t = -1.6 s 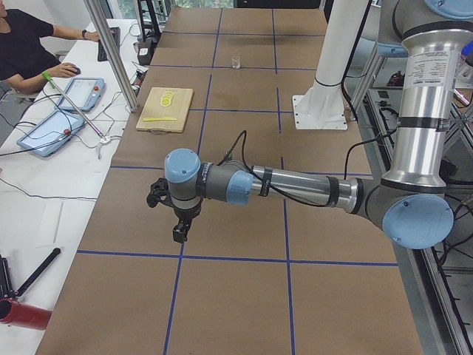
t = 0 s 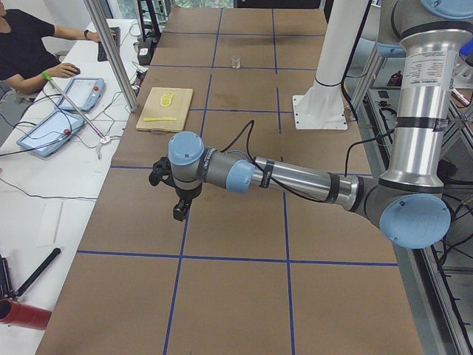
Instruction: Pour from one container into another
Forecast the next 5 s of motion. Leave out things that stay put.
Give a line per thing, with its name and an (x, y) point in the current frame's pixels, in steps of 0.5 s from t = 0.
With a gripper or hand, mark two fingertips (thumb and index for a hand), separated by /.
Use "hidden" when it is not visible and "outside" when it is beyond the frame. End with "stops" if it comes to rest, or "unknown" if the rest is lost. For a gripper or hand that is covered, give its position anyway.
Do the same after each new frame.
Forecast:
hand on the right: (101, 40)/(115, 34) (101, 40)/(115, 34) (101, 41)/(115, 35) (101, 41)/(115, 35) (100, 43)/(112, 37) (98, 47)/(106, 41) (97, 50)/(103, 44) stops
robot's left gripper: (184, 218)/(196, 195) (197, 183)/(207, 164) (218, 144)/(224, 127) (237, 139)/(239, 122) (246, 142)/(247, 126) (250, 146)/(251, 131) (250, 157)/(251, 143) (250, 165)/(251, 150) (247, 170)/(248, 155) (240, 175)/(240, 161) (234, 174)/(235, 159)

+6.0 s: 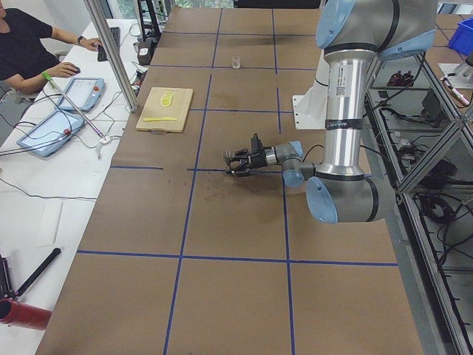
metal jigger: (228, 163) (228, 154) (227, 146) (227, 137) (226, 134) (225, 129) (224, 122) (224, 116) stops
robot's left gripper: (227, 173)/(227, 161) (224, 167)/(224, 163) (223, 159)/(224, 155) (223, 141)/(224, 138) (223, 137)/(224, 134) (220, 134)/(221, 132) (219, 123)/(220, 120) (220, 120)/(222, 117) stops
robot's right gripper: (235, 7)/(232, 2) (235, 7)/(232, 2) (234, 6)/(230, 1) (229, 10)/(227, 5) (229, 27)/(228, 24) (236, 42)/(234, 37) (243, 53)/(241, 46) (243, 61)/(241, 53) (241, 65)/(240, 57) (239, 66)/(238, 59) (235, 67)/(235, 59)

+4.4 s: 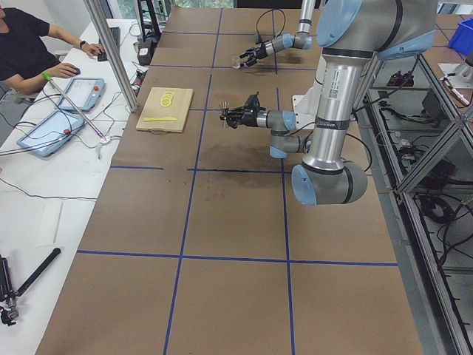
metal jigger: (224, 115) (224, 115) (225, 113) (227, 109) (230, 104) (238, 92) (244, 84) stops
small clear glass: (236, 63) (236, 63) (235, 62) (233, 60) (231, 58) (231, 49) (232, 44) (236, 49) (239, 54) (242, 59) (243, 60)
robot's left gripper: (220, 118)/(222, 115) (220, 118)/(222, 116) (220, 118)/(222, 115) (220, 117)/(222, 115) (225, 107)/(227, 106) (237, 91)/(240, 89) (241, 88)/(244, 87) stops
robot's right gripper: (239, 66)/(239, 58) (235, 67)/(235, 59) (234, 68)/(234, 60) (232, 67)/(233, 62) (227, 62)/(227, 57) (226, 50)/(225, 46) (229, 48)/(227, 44) (233, 55)/(231, 49) (237, 61)/(235, 54) (239, 64)/(237, 56) (241, 67)/(238, 59)

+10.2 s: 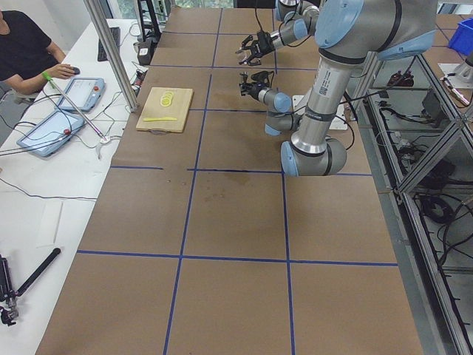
metal jigger: (243, 84) (237, 86) (232, 110) (227, 137) (226, 159) (235, 166) (237, 169) (239, 172) (240, 175) stops
small clear glass: (242, 56) (241, 50) (240, 48) (239, 46) stops
hand on the left: (69, 67)/(76, 71) (69, 67)/(76, 71) (69, 66)/(76, 70) (69, 65)/(76, 70) (57, 55)/(62, 57) (14, 23)/(13, 16) (9, 19)/(6, 11) (9, 19)/(6, 11) (9, 20)/(7, 12) (21, 36)/(29, 38) (41, 49)/(49, 53)
robot's left gripper: (240, 85)/(243, 84) (233, 87)/(236, 86) (225, 105)/(228, 104) (224, 141)/(227, 139) (219, 162)/(221, 159) (230, 169)/(232, 166) (234, 175)/(235, 171) (236, 177)/(237, 174) (237, 178)/(238, 174) (237, 180)/(240, 174) (239, 185)/(244, 174)
robot's right gripper: (239, 63)/(236, 54) (238, 55)/(237, 48) (238, 51)/(237, 46) (236, 49)/(235, 45) stops

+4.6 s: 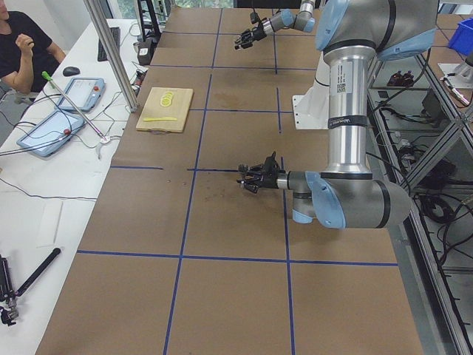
small clear glass: (238, 44) (238, 43) (237, 42) (237, 43) (237, 43) (236, 44) (236, 48) (236, 51) (238, 54) (240, 57) (242, 61)
hand on the left: (22, 38)/(32, 41) (43, 50)/(52, 54) (64, 63)/(71, 67) (70, 67)/(77, 71) stops
robot's left gripper: (237, 181)/(240, 174) (240, 186)/(245, 174) (251, 188)/(261, 173) (257, 200)/(268, 185) (212, 200)/(226, 187) (162, 185)/(179, 173) (175, 185)/(184, 165) (186, 198)/(196, 178) (186, 197)/(197, 177) stops
robot's right gripper: (235, 48)/(234, 44) (235, 47)/(234, 43) (235, 46)/(234, 42) (235, 47)/(234, 42) (235, 48)/(234, 44) (233, 47)/(233, 43) (233, 51)/(232, 47) (233, 54)/(233, 51) (236, 59)/(235, 55) (239, 64)/(238, 60) (240, 65)/(239, 60)

